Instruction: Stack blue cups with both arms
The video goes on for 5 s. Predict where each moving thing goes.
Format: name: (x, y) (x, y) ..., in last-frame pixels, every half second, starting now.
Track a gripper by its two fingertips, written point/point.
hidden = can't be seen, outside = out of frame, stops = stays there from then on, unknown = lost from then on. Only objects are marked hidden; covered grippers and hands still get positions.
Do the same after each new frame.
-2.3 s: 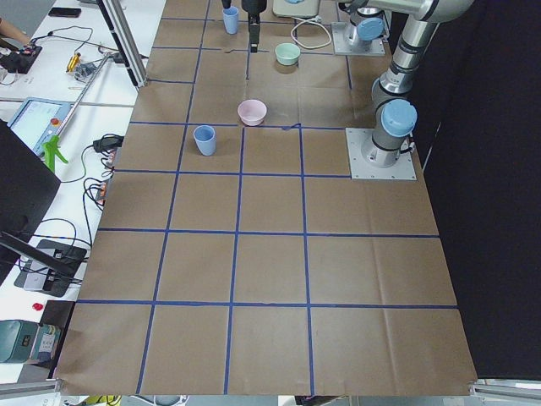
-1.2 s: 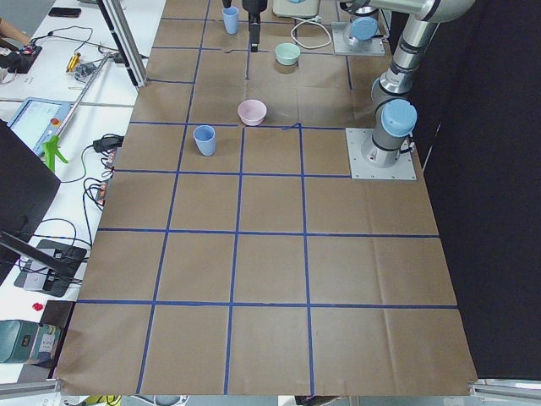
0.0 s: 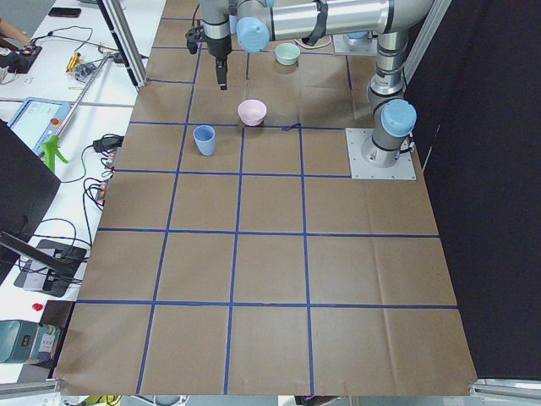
blue cup: (205, 140) (205, 140) (206, 140) (207, 140) (206, 124) (205, 106) (210, 94) (215, 82) (217, 74) stops
blue cup: (231, 20) (231, 20) (228, 14) (226, 8) hidden hidden hidden hidden hidden hidden hidden
robot's left gripper: (224, 90)/(225, 72) (206, 115)/(208, 97) (207, 131)/(209, 115) (210, 135)/(211, 126) (208, 126)/(208, 125) (209, 96)/(209, 96) (216, 76)/(216, 75) (217, 70)/(217, 70) (219, 67)/(219, 65) (220, 55)/(220, 41) (227, 40)/(229, 22)
robot's right gripper: (233, 9)/(233, 0) (232, 12)/(232, 5) (232, 11)/(232, 10) outside outside outside outside outside outside outside outside

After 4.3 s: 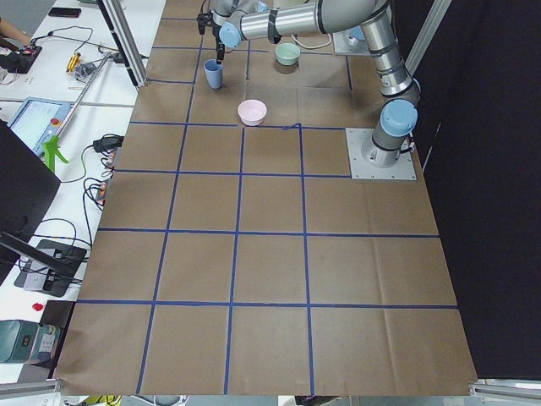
blue cup: hidden hidden hidden hidden (205, 45) (209, 53) (211, 59) (213, 63) stops
robot's left gripper: (219, 62)/(219, 51) (223, 42)/(224, 25) (238, 42)/(240, 25) (249, 49)/(251, 32) (247, 48)/(249, 30) (248, 47)/(250, 30) (246, 48)/(248, 30) (247, 45)/(249, 28) (248, 47)/(250, 30) (247, 52)/(249, 34) (248, 54)/(249, 37)
robot's right gripper: outside outside outside (206, 15)/(206, 14) (210, 37)/(210, 37) (212, 45)/(213, 45) (215, 50)/(216, 49) (210, 49)/(215, 41) (209, 18)/(216, 7) outside outside

